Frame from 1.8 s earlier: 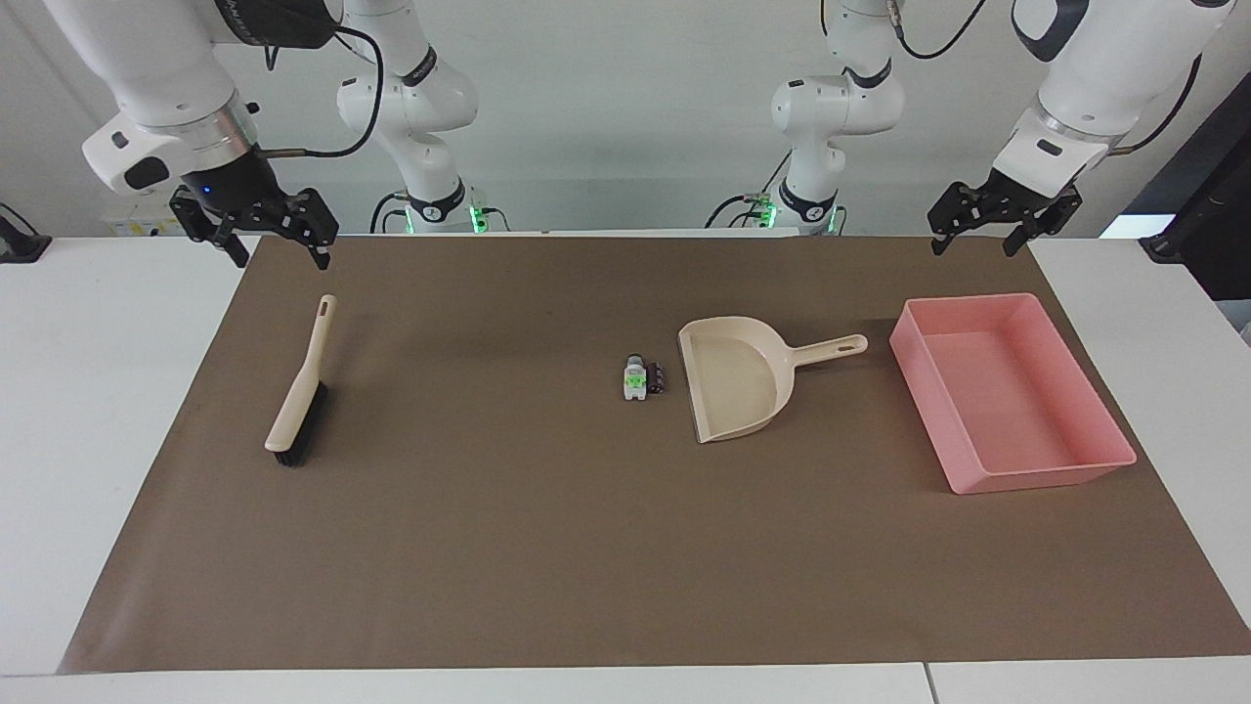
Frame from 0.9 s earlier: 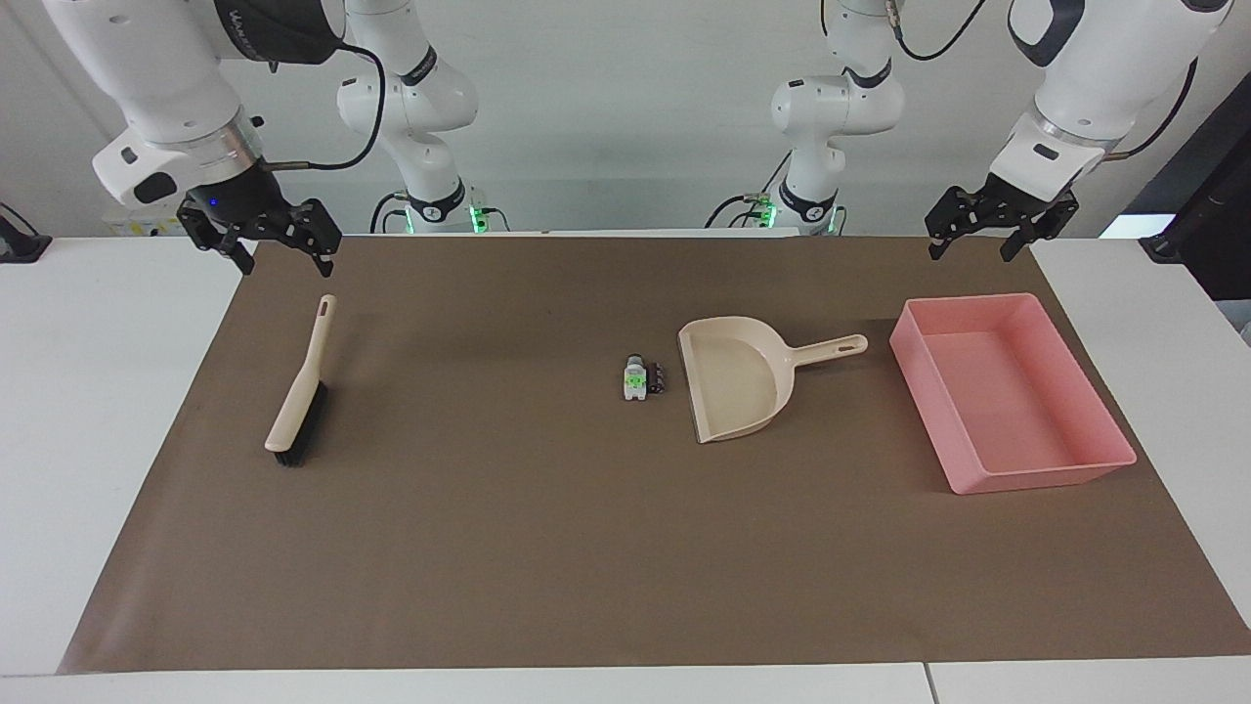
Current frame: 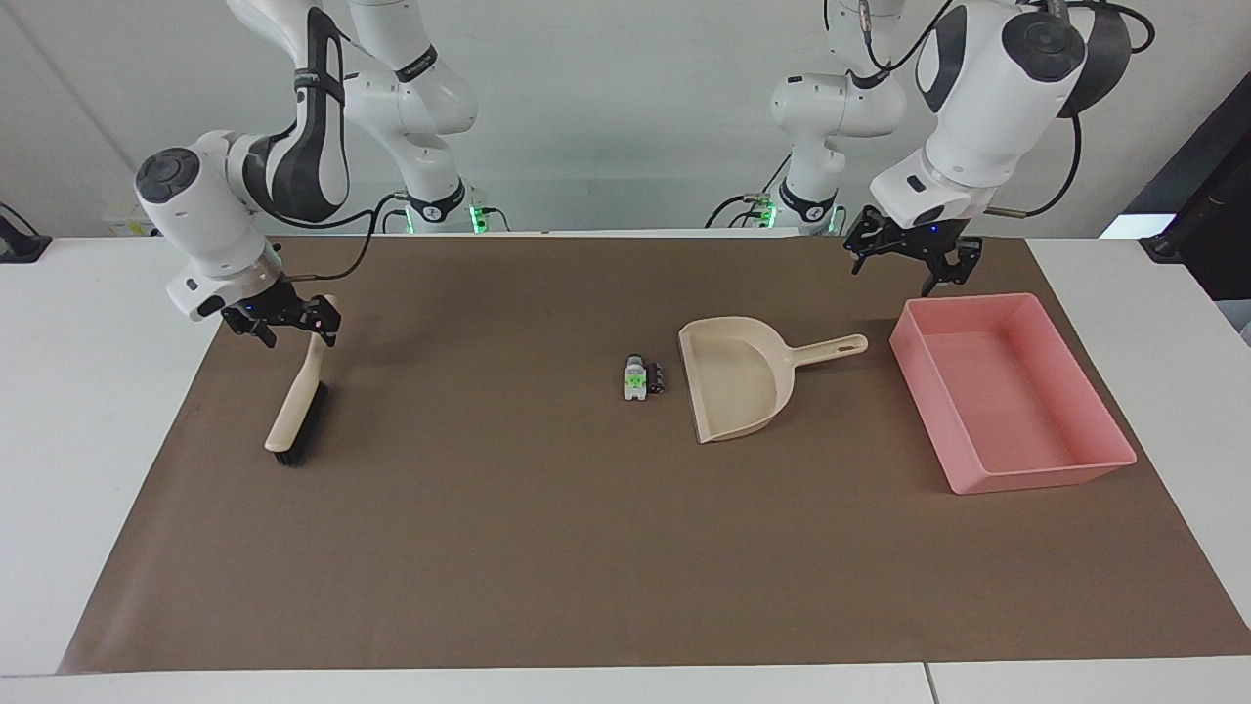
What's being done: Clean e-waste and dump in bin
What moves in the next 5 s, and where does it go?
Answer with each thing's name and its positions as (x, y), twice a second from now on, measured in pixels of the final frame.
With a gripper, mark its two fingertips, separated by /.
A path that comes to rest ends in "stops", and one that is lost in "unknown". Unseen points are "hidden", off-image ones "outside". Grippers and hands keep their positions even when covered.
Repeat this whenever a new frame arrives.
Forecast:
beige hand brush: (303, 389) (303, 389) (303, 389) (309, 388) (334, 382) (417, 366) (508, 348) (581, 351) (641, 352) (684, 345) (699, 332)
grey and green switch component: (635, 379) (635, 379) (635, 379) (635, 379) (635, 379) (635, 379) (635, 379) (635, 378) (668, 368) (708, 363) (732, 362)
small black electronic component: (655, 377) (655, 377) (655, 377) (655, 377) (655, 377) (655, 377) (655, 377) (655, 377) (686, 371) (725, 363) (749, 359)
robot's left gripper: (859, 270)/(924, 289) (829, 301)/(877, 334) (808, 324)/(839, 364) (804, 339)/(824, 379) (804, 344)/(820, 378) (807, 349)/(813, 363) (797, 346)/(801, 360) stops
robot's right gripper: (274, 344)/(329, 343) (289, 347)/(341, 347) (298, 347)/(341, 347) (316, 348)/(330, 348) (326, 339)/(340, 339) (403, 324)/(419, 322) (495, 301)/(510, 300) (564, 307)/(578, 306) (611, 313)/(624, 311) (684, 299)/(697, 294) (686, 294)/(699, 290)

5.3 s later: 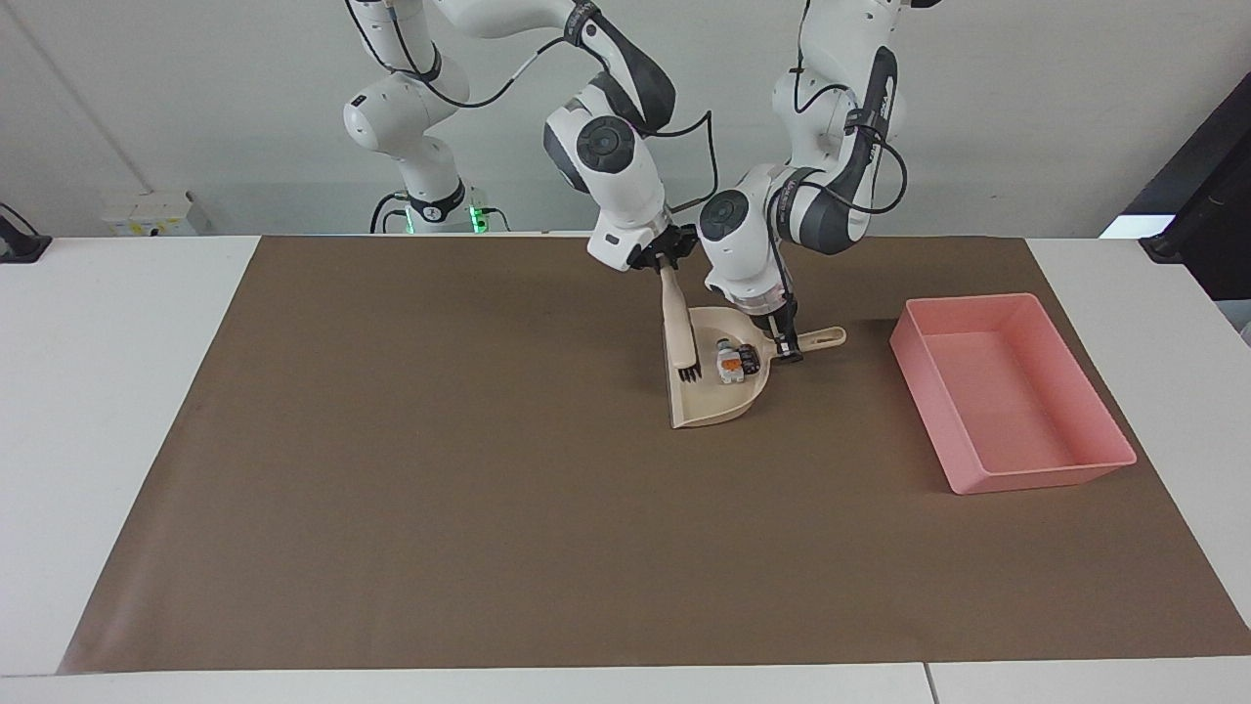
beige hand brush: (678, 317) (555, 316) (415, 346) (328, 369) (313, 379) stops
beige dustpan: (729, 364) (733, 365) (780, 354) (894, 343) (1015, 339) (1087, 351) (1126, 359) (1156, 356) (1170, 344) (1122, 339) (1016, 348)
grey and green switch component: (729, 362) (734, 364) (780, 356) (892, 345) (1009, 342) (1082, 350) (1038, 395) (966, 430) (960, 420) stops
small black electronic component: (749, 360) (754, 362) (800, 355) (912, 347) (1028, 341) (1104, 342) (1061, 393) (1002, 446) (1031, 451) (1051, 456) (1062, 459)
robot's left gripper: (792, 345)/(796, 359) (798, 351)/(802, 366) (841, 353)/(846, 370) (968, 343)/(975, 361) (1088, 333)/(1099, 351) (1189, 311)/(1203, 329) (1232, 298)/(1249, 316) outside outside outside (1124, 293)/(1138, 311)
robot's right gripper: (659, 271)/(673, 267) (549, 266)/(565, 265) (409, 295)/(425, 294) (314, 327)/(330, 327) (316, 338)/(330, 338) (323, 342)/(337, 342) (307, 344)/(336, 343) (245, 324)/(310, 323) (227, 253)/(298, 260) (233, 266)/(304, 272) (226, 259)/(300, 261)

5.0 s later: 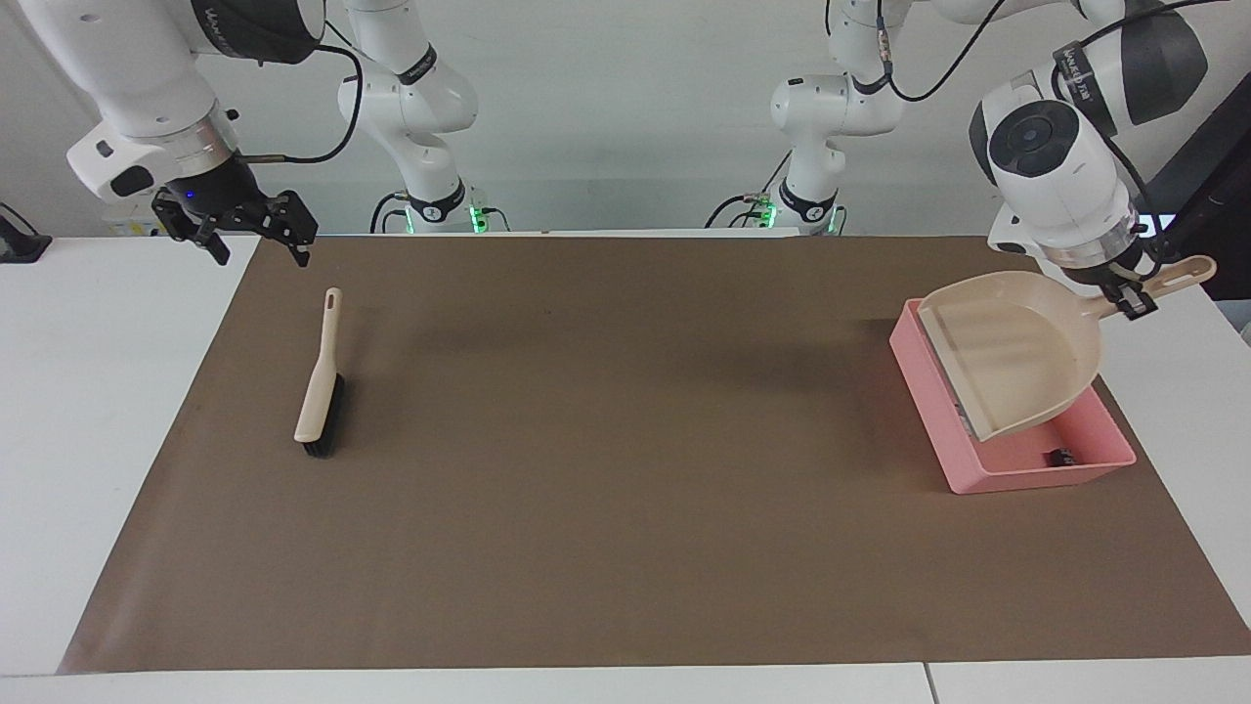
beige dustpan: (1024, 348) (869, 353) (788, 387) (764, 405) stops
robot's left gripper: (1132, 291)/(1147, 309) (954, 336)/(960, 354) (865, 377)/(868, 393) (834, 395)/(837, 411) (829, 397)/(832, 413) (838, 382)/(848, 424) (877, 369)/(903, 416) (924, 346)/(965, 391) (937, 330)/(982, 371) (923, 305)/(977, 334) (909, 310)/(966, 310)
robot's right gripper: (226, 259)/(300, 261) (244, 255)/(315, 259) stops

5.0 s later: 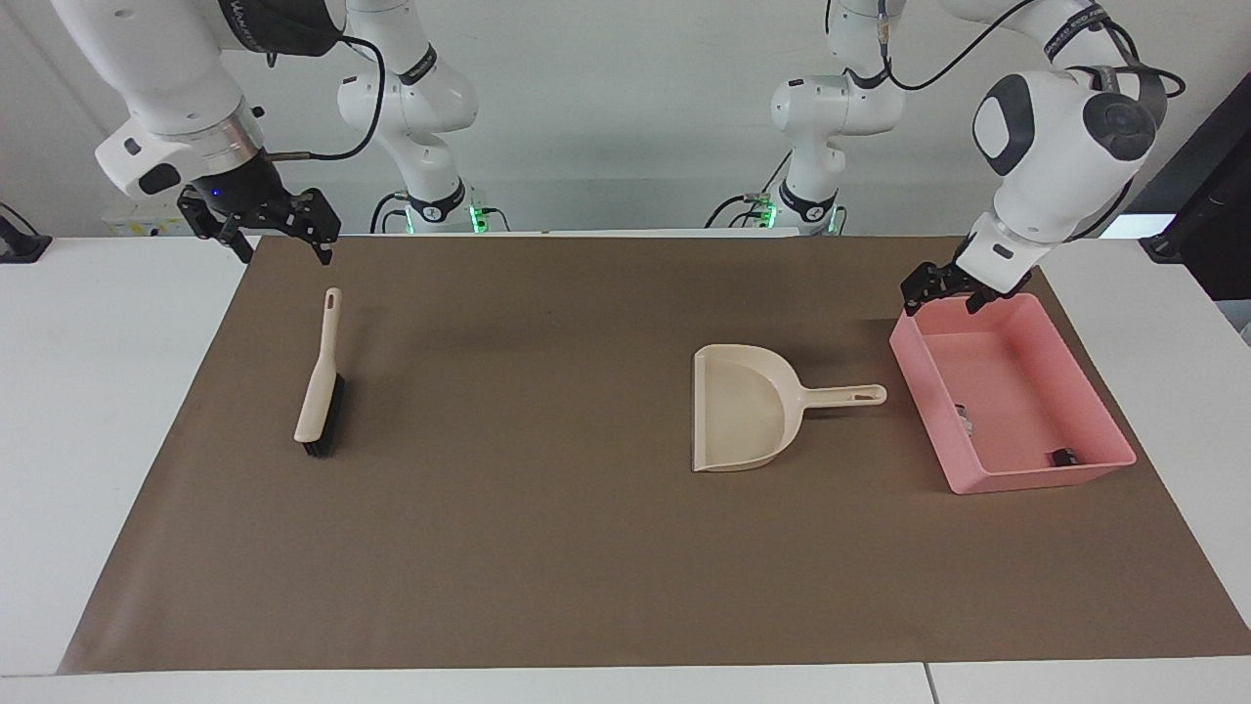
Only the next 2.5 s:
robot's left gripper: (912, 310)/(969, 308) (959, 287)/(1017, 277) (978, 265)/(1039, 255) (971, 260)/(1033, 255) (978, 257)/(1044, 257) (977, 256)/(1044, 257)

